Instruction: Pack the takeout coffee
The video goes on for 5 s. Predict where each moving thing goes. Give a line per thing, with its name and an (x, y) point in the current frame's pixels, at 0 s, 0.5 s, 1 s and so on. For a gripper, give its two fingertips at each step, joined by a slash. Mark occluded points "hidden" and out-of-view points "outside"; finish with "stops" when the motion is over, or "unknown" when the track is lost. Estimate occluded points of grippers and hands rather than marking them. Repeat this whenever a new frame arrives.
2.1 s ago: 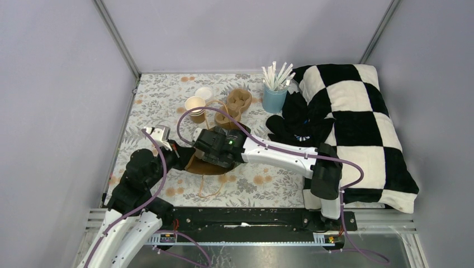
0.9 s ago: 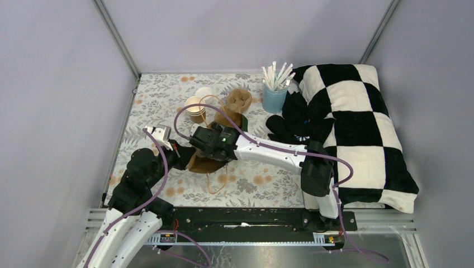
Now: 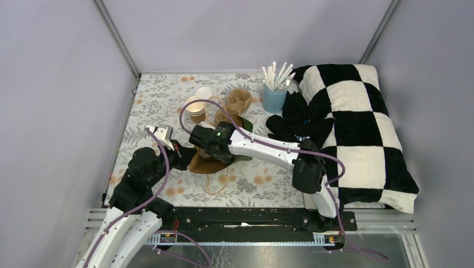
robot's left gripper: (196, 149)/(196, 149) (197, 149)/(197, 149) (197, 149)/(197, 149) (193, 146)/(195, 146) (192, 146)/(201, 147) (193, 148)/(198, 148) (193, 136)/(193, 136) (195, 142)/(195, 142) (194, 142)/(194, 142) (199, 127)/(199, 127) (198, 135)/(198, 135)
robot's right gripper: (234, 155)/(243, 139) (235, 156)/(243, 139) (235, 159)/(244, 142) (235, 161)/(243, 144) (233, 160)/(243, 143) (228, 155)/(238, 137) (235, 163)/(239, 143) (232, 168)/(235, 148) (237, 165)/(242, 146) (238, 160)/(243, 141) (241, 161)/(246, 142)

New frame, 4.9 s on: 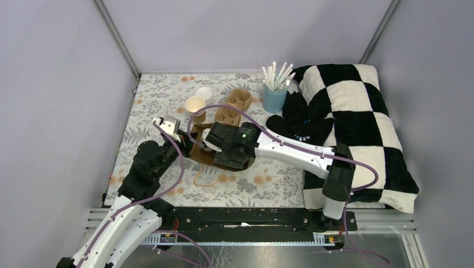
robot's left gripper: (197, 133)/(197, 133) (203, 143)/(203, 143) (210, 152)/(210, 152) (211, 155)/(211, 155) (208, 154)/(208, 154) (207, 152)/(207, 152) (201, 142)/(201, 142) stops
robot's right gripper: (239, 161)/(244, 142) (240, 160)/(245, 141) (245, 160)/(251, 140) (247, 157)/(252, 139) (244, 153)/(249, 135) (245, 153)/(251, 135) (247, 151)/(251, 132) (253, 150)/(253, 131) (254, 151)/(251, 133) (252, 147)/(250, 129) (252, 143)/(250, 126)

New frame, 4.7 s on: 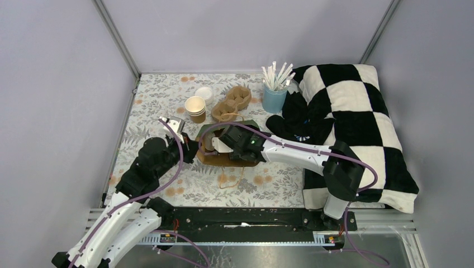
second coffee cup with white lid: hidden hidden hidden hidden hidden hidden (249, 148) (248, 146) (246, 145) (245, 143) (243, 140)
robot's right gripper: (252, 145)/(250, 127) (253, 143)/(251, 125) (256, 146)/(255, 128) (252, 147)/(253, 129) (250, 150)/(252, 129) (243, 150)/(249, 128) (231, 152)/(243, 133) (218, 154)/(234, 141) (208, 150)/(225, 140) (210, 161)/(226, 150) (209, 152)/(226, 143)

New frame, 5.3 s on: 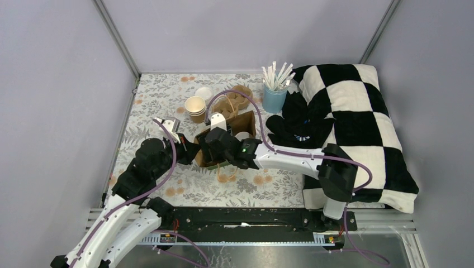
coffee cup with white lid: (210, 152) (210, 152) (215, 148) (219, 145) (218, 145) (214, 147) (215, 147) (213, 145) (211, 143) stops
robot's right gripper: (205, 151)/(222, 144) (211, 145)/(222, 141) (224, 141)/(236, 137) (226, 140)/(233, 137) (229, 139)/(238, 136) (217, 143)/(228, 137) (221, 143)/(225, 140) (219, 141)/(223, 139) (218, 138)/(222, 137) (217, 138)/(221, 136) (215, 139)/(229, 133)

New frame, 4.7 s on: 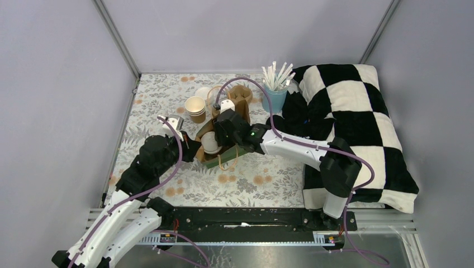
green and brown paper bag: (224, 136) (224, 136) (224, 136) (225, 138) (224, 140) (221, 141) (218, 143) (218, 148) (221, 154) (220, 147) (220, 149)
coffee cup with white lid: (211, 143) (207, 147) (206, 147) (207, 146) (206, 146) (203, 146) (201, 146) (201, 149) (207, 150) hidden hidden
robot's left gripper: (201, 143)/(201, 143) (199, 137)/(199, 137) (198, 137)/(198, 137) (192, 126)/(202, 126) (190, 135)/(195, 135) (195, 122)/(195, 122) (191, 139)/(191, 139) (192, 147)/(192, 147) (196, 147)/(196, 147) stops
robot's right gripper: (216, 138)/(223, 135) (216, 137)/(233, 130) (219, 140)/(235, 130) (216, 147)/(232, 135) (214, 143)/(230, 131) (212, 149)/(228, 137) (209, 143)/(227, 135) (210, 155)/(224, 149) (214, 160)/(231, 154) (203, 147)/(220, 144) (204, 149)/(220, 145)

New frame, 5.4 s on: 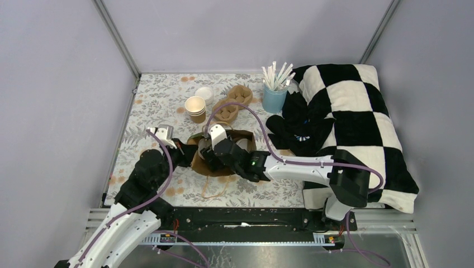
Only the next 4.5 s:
green and brown paper bag: (221, 152) (221, 149) (221, 148) (221, 148) (223, 148) (223, 147) (222, 144) (222, 144) (222, 143) (221, 141)
coffee cup with white lid: (206, 149) (206, 148) (207, 150) (207, 150) (207, 151) (207, 151) (207, 150) (211, 145) (215, 142) (220, 143)
second coffee cup with white lid: (242, 146) (241, 143) (241, 142) (241, 141) (242, 142) (242, 140) (241, 136) (242, 135) (241, 133) (238, 130)
robot's right gripper: (207, 158)/(221, 147) (208, 153)/(220, 143) (204, 142)/(218, 136) (206, 144)/(219, 138) (209, 143)/(213, 141) (209, 145)/(213, 142) (207, 144)/(211, 141) (217, 140)/(220, 138) (224, 137)/(227, 135) (229, 139)/(233, 136)

